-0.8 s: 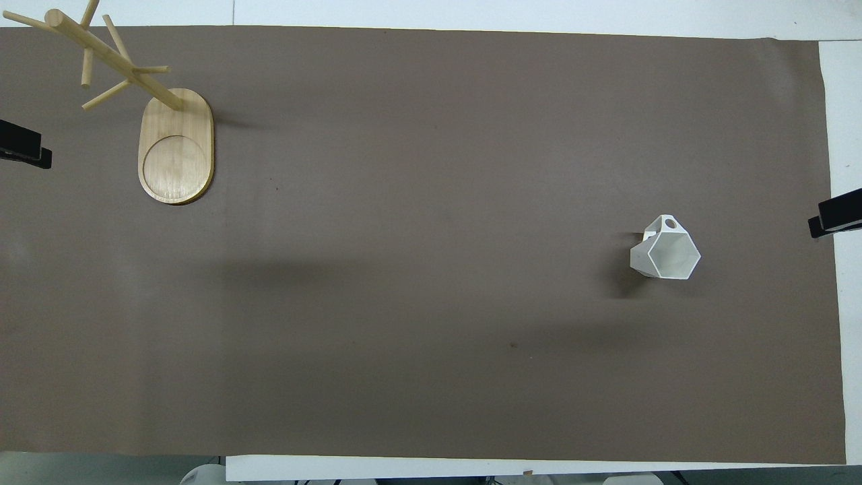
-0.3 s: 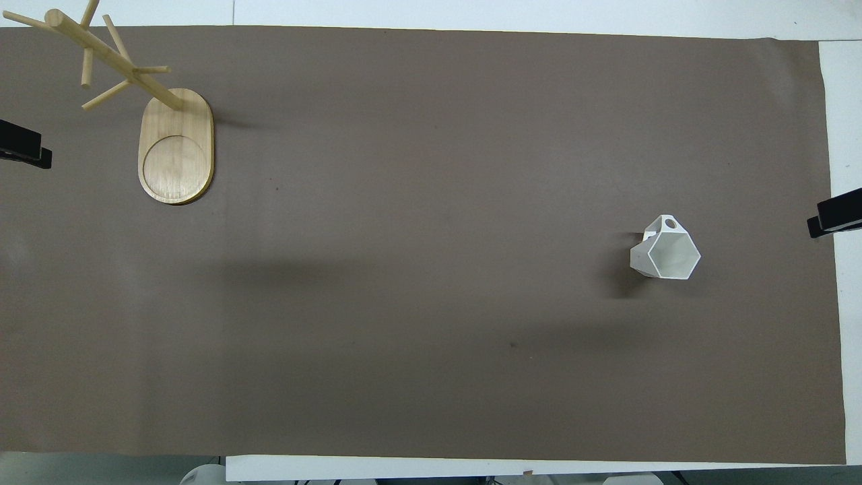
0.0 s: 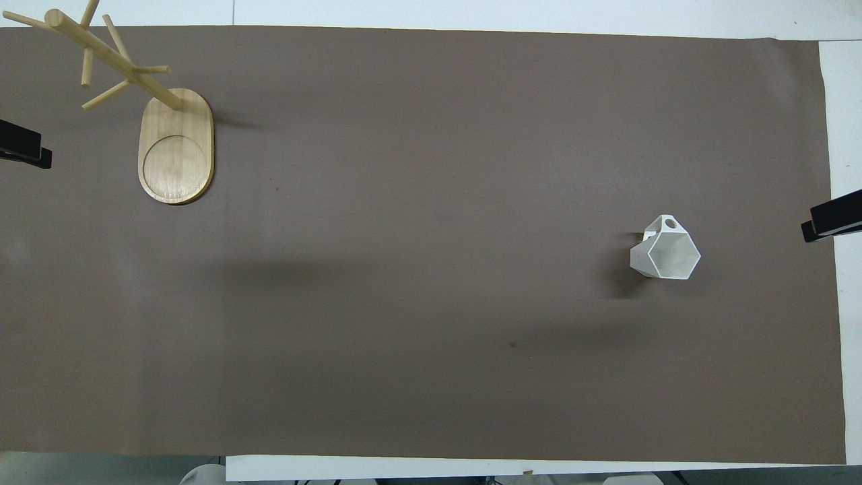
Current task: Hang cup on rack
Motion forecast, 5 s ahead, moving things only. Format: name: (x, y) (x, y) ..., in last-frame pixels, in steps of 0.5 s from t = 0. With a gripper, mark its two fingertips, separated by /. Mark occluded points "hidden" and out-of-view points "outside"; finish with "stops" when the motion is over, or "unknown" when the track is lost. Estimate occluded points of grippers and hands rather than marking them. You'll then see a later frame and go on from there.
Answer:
white hexagonal cup: (665, 249) (665, 249) (665, 249) (665, 249) (665, 249) (665, 249) (665, 249) (656, 246) (599, 222) (488, 183) (433, 182)
robot's left gripper: (39, 158)/outside (39, 158)/outside (39, 158)/outside (39, 158)/outside (39, 158)/outside (39, 158)/outside (39, 158)/outside (40, 158)/outside (68, 170)/outside (306, 193)/(239, 207) (413, 194)/(354, 214)
robot's right gripper: outside/(810, 232) outside/(830, 225) (772, 156)/(765, 201) (721, 207)/(725, 254) (688, 225)/(692, 273) (671, 233)/(676, 280) (656, 233)/(663, 281) (639, 240)/(646, 286) (586, 207)/(592, 248) (464, 172)/(461, 213) (424, 173)/(416, 215)

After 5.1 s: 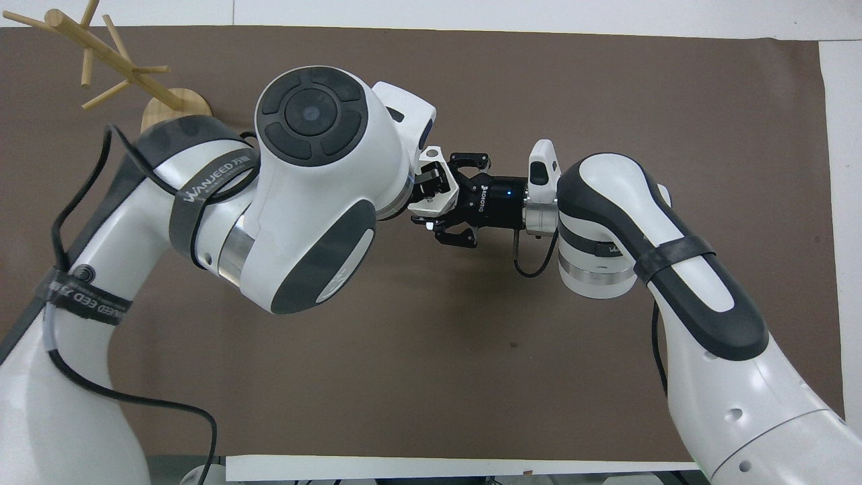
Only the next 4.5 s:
white hexagonal cup: (430, 183) (430, 183) (433, 179) (421, 154) (355, 113) (267, 89) (209, 84) (190, 93) (175, 94) (168, 94)
robot's left gripper: (424, 193)/(366, 212) (418, 195)/(395, 205) (412, 191)/(410, 192) (407, 172)/(404, 173) (334, 128)/(333, 130) (240, 106)/(239, 108) (197, 105)/(196, 107) (177, 115)/(176, 117) (147, 116)/(141, 141) (158, 174)/(117, 206)
robot's right gripper: (423, 174)/(414, 215) (424, 173)/(415, 215) (429, 167)/(419, 209) (460, 144)/(449, 198) (590, 166)/(590, 218) (725, 178)/(721, 228) (834, 165)/(794, 203) outside/(815, 213) outside/(829, 215) outside/(823, 216)

